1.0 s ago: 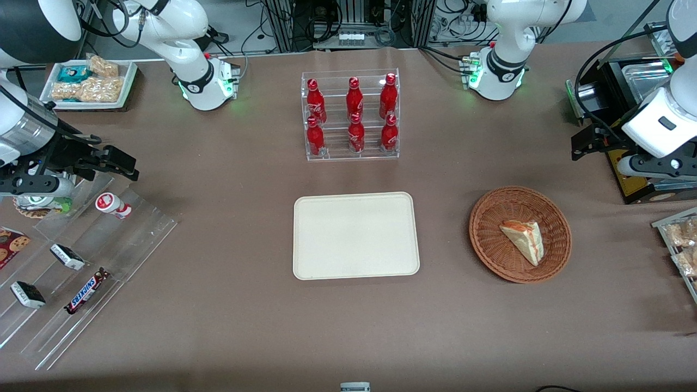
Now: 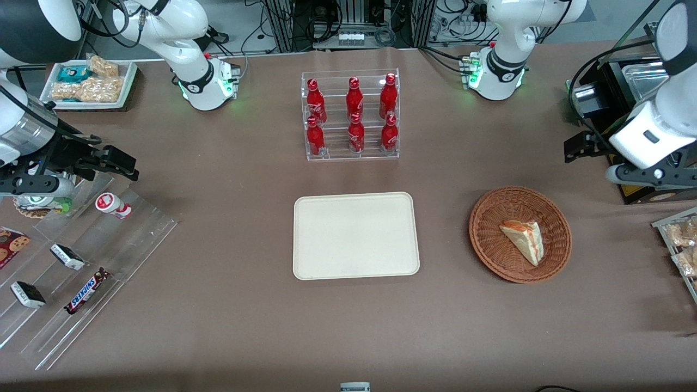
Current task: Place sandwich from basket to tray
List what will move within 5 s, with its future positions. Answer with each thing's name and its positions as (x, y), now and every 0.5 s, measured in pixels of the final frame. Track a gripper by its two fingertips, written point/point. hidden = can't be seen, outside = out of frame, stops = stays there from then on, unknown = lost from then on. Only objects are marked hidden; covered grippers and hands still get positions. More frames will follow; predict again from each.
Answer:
wedge sandwich: (525, 240) (525, 240) (525, 240) (525, 240) (523, 241) (500, 246) (423, 250) (373, 250) (359, 243) (354, 241) (354, 241)
gripper: (568, 159)/(612, 162) (540, 198)/(578, 199) (523, 221)/(555, 214) (521, 240)/(541, 219) (522, 239)/(530, 228) (505, 241)/(509, 237) (415, 239)/(419, 237) (362, 228)/(367, 227) (353, 225)/(358, 225) (349, 232)/(377, 226) (405, 230)/(440, 217)

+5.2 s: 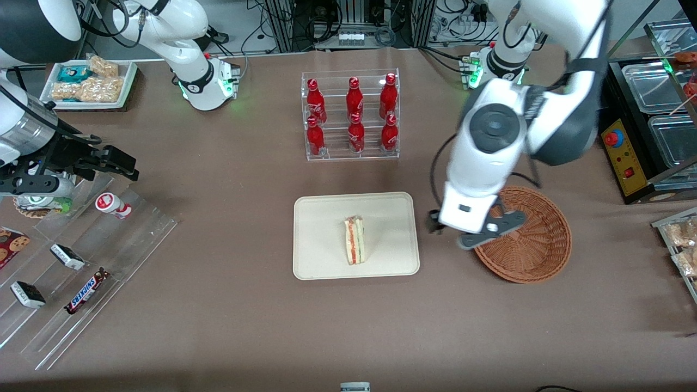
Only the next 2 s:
gripper: (438, 231)/(473, 216) (512, 206)/(550, 195) (558, 165)/(602, 163) (579, 155)/(626, 155) (578, 157)/(624, 157)

